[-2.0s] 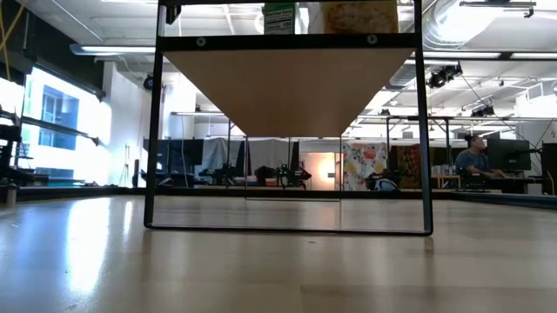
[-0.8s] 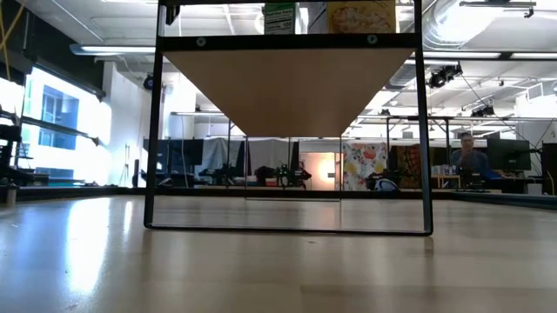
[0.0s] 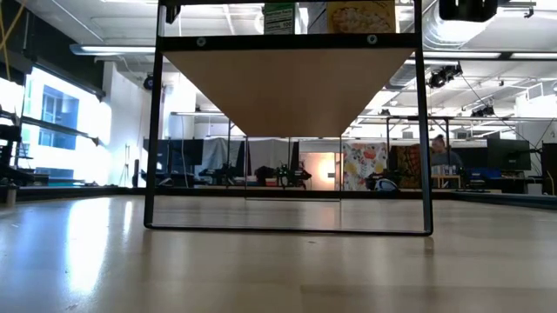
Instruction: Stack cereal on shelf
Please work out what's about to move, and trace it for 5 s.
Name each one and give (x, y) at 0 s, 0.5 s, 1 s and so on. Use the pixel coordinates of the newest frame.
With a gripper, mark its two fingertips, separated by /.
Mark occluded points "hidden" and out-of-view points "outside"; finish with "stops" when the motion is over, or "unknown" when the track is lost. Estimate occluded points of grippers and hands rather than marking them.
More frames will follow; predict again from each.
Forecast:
yellow cereal box: (361, 16) (358, 16) (353, 16) (348, 17) stops
robot's right gripper: outside outside (369, 4)/(369, 4) (365, 11)/(365, 11) outside outside (399, 3)/(399, 3) (410, 22)/(410, 22) (412, 25)/(412, 25) stops

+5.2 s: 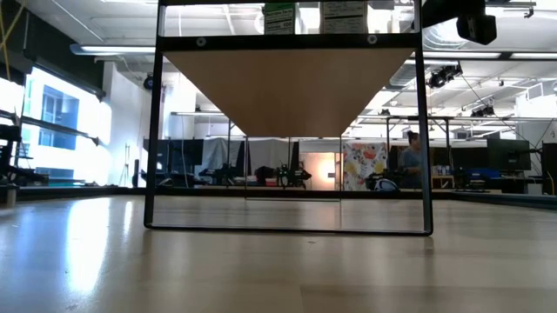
robot's left gripper: outside outside outside outside outside outside outside outside outside (225, 17)/(225, 17) (203, 15)/(203, 15)
robot's right gripper: (413, 27)/(413, 27) (415, 29)/(415, 29) (415, 30)/(415, 30) (417, 32)/(417, 32) (420, 35)/(420, 35) (419, 36)/(419, 36) (419, 36)/(419, 36) (418, 36)/(418, 36) stops

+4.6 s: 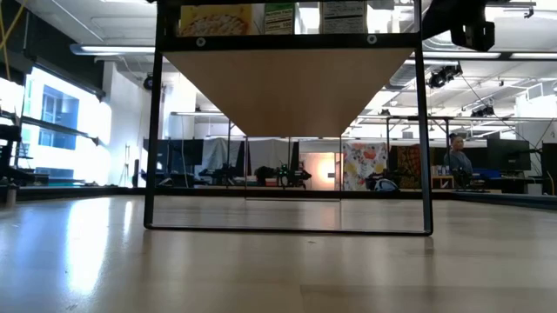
yellow cereal box: (216, 17) (218, 17) (223, 17) (227, 17) (231, 17) (231, 17) (231, 17) (230, 17) (236, 18) stops
robot's left gripper: (223, 15)/(223, 15) (200, 13)/(200, 13) outside outside outside outside (205, 26)/(205, 26) (194, 12)/(194, 12) (206, 2)/(206, 2) outside outside
robot's right gripper: (416, 38)/(416, 38) (415, 39)/(415, 39) (415, 39)/(415, 39) (414, 40)/(414, 40) (414, 40)/(414, 40) (414, 40)/(414, 40) (414, 40)/(414, 40) (414, 41)/(414, 41) (414, 41)/(414, 41) (417, 40)/(417, 40) (403, 31)/(403, 31)

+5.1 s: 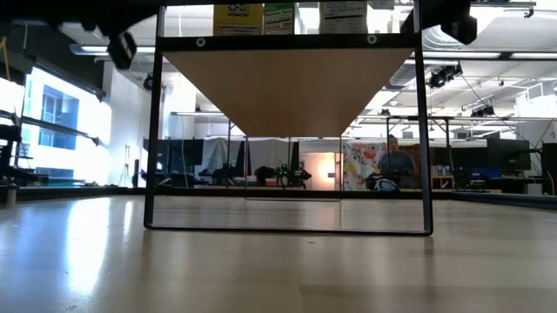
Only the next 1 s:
robot's left gripper: (168, 0)/(168, 0) (148, 41)/(148, 41) (153, 52)/(153, 52)
robot's right gripper: (401, 30)/(401, 30) (415, 29)/(415, 29) (443, 28)/(443, 28)

